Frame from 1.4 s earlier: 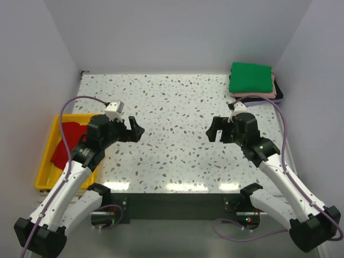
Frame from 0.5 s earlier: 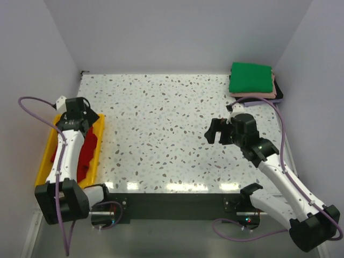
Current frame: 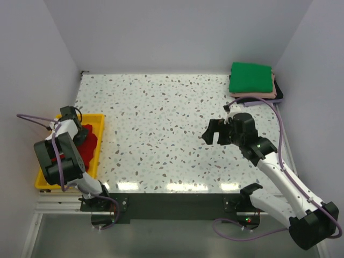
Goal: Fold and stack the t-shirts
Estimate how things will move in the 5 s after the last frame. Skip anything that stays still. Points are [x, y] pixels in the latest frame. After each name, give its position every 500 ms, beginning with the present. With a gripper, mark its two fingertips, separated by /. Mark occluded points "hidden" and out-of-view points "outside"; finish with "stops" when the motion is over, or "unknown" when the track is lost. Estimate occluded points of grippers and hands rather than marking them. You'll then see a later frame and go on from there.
red t-shirt: [74, 149] [95, 130] [116, 111] [137, 92] [155, 123] [162, 138] [162, 137] [161, 136] [161, 135] [163, 126] [169, 113]
robot's left gripper: [76, 152]/[83, 140] [77, 141]/[77, 141] [62, 93]/[62, 93] [131, 88]/[131, 88] [148, 122]/[158, 121] [153, 137]/[159, 136] [162, 141]/[169, 141] [166, 136]/[166, 136] [143, 121]/[143, 121] [133, 109]/[133, 109] [127, 79]/[127, 79]
robot's right gripper: [202, 136]/[219, 134] [201, 137]/[217, 135] [198, 138]/[214, 136] [201, 136]/[217, 134] [200, 139]/[216, 137] [178, 142]/[190, 138] [175, 140]/[181, 138] [174, 137]/[174, 137] [179, 134]/[179, 134] [189, 116]/[189, 116] [194, 94]/[194, 94]

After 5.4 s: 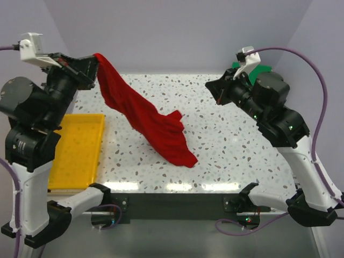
red t-shirt: [150, 119] [124, 134] [126, 132] [132, 129] [136, 124] [149, 117] [154, 120] [159, 123] [162, 126] stops
robot's left gripper: [99, 54]/[99, 54] [127, 60]/[127, 60] [121, 63]/[121, 63] [119, 62]/[119, 62] [111, 58]/[111, 58] [66, 62]/[66, 62] [67, 55]/[67, 55] [138, 73]/[146, 71] [120, 109]/[129, 104] [126, 153]/[133, 148] [128, 155]/[133, 152]
robot's right gripper: [207, 82]/[207, 82] [178, 122]/[182, 120] [154, 164]/[160, 159] [149, 162]/[157, 157] [164, 152]/[164, 152] [224, 112]/[224, 112] [236, 104]/[236, 104] [223, 123]/[223, 123] [216, 129]/[224, 131] [183, 147]/[189, 145] [172, 151]/[177, 148]

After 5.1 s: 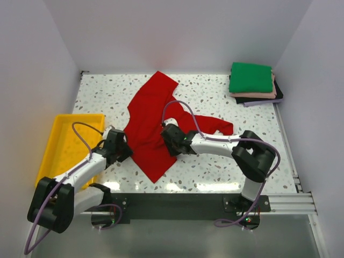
red t-shirt: [162, 126] [162, 125] [167, 122] [170, 120] stops
robot's left gripper: [129, 155]/[132, 152] [127, 151]/[127, 151] [120, 145]/[120, 145] [118, 141]/[118, 141] [112, 132]/[112, 132] [114, 132]/[114, 132] [114, 132]/[114, 132] [114, 129]/[114, 129] [115, 130]/[115, 130] [115, 130]/[115, 130] [113, 126]/[113, 126]
robot's right gripper: [172, 151]/[178, 148] [177, 150]/[177, 150] [205, 87]/[205, 87] [221, 91]/[232, 92] [223, 141]/[232, 144] [219, 146]/[223, 148] [224, 130]/[224, 130] [226, 129]/[231, 130] [219, 138]/[225, 139] [220, 140]/[220, 140] [226, 125]/[226, 125]

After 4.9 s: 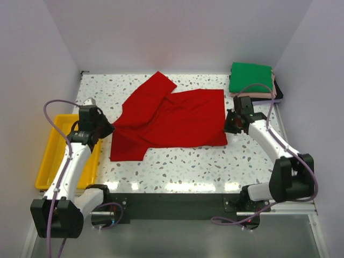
robot's left gripper: [114, 127]/[114, 127] [114, 120]/[114, 120] [115, 120]/[118, 117] [114, 125]/[120, 120] [114, 126]/[121, 121] [114, 127]/[121, 121] [111, 134]/[119, 127] [114, 136]/[121, 129] [116, 131]/[123, 126] [118, 126]/[122, 122] [120, 124]/[121, 123]
robot's right gripper: [224, 130]/[224, 130] [228, 115]/[228, 115] [225, 119]/[234, 122] [224, 131]/[231, 134] [223, 129]/[229, 132] [223, 133]/[226, 134] [229, 131]/[229, 131] [230, 136]/[230, 136] stops

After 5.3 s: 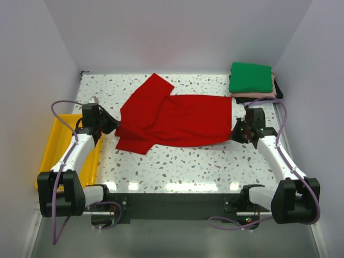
red t-shirt: [170, 118] [163, 111] [151, 120] [160, 105] [152, 47] [163, 99] [164, 114] [166, 115] [166, 113] [164, 109] [163, 107]
robot's left gripper: [120, 123]/[120, 123] [104, 97]/[104, 97] [82, 70]/[82, 70] [105, 32]/[105, 32] [92, 18]/[92, 18] [120, 115]/[120, 115] [117, 133]/[117, 133] [119, 144]/[119, 144] [118, 133]/[118, 133] [120, 122]/[120, 122] [119, 120]/[119, 120]
robot's right gripper: [229, 137]/[229, 137] [238, 105]/[238, 105] [255, 87]/[255, 87] [227, 57]/[227, 57] [226, 44]/[226, 44] [224, 117]/[224, 117] [226, 138]/[226, 138] [233, 139]/[233, 139] [232, 127]/[232, 127] [230, 118]/[230, 118] [228, 110]/[228, 110]

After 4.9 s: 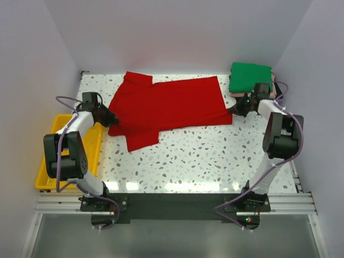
red t-shirt: [163, 108] [162, 107] [162, 107] [162, 107] [162, 107] [162, 107] [163, 108] [166, 113] [168, 118] [170, 121] [170, 121]
robot's left gripper: [119, 120]/[119, 120] [118, 120]/[118, 120] [118, 120]/[118, 120] [112, 119]/[119, 110] [115, 134]/[121, 128] [112, 136]/[119, 129] [112, 136]/[116, 131] [115, 133]/[115, 133] [116, 142]/[116, 142] [113, 146]/[122, 138] [124, 160]/[133, 154]
robot's right gripper: [229, 111]/[229, 111] [222, 104]/[222, 104] [221, 105]/[222, 106] [223, 105]/[232, 113] [223, 119]/[229, 125] [222, 121]/[228, 126] [223, 117]/[227, 120] [226, 120]/[226, 120] [234, 134]/[234, 134] [234, 133]/[239, 138] [197, 140]/[204, 141]

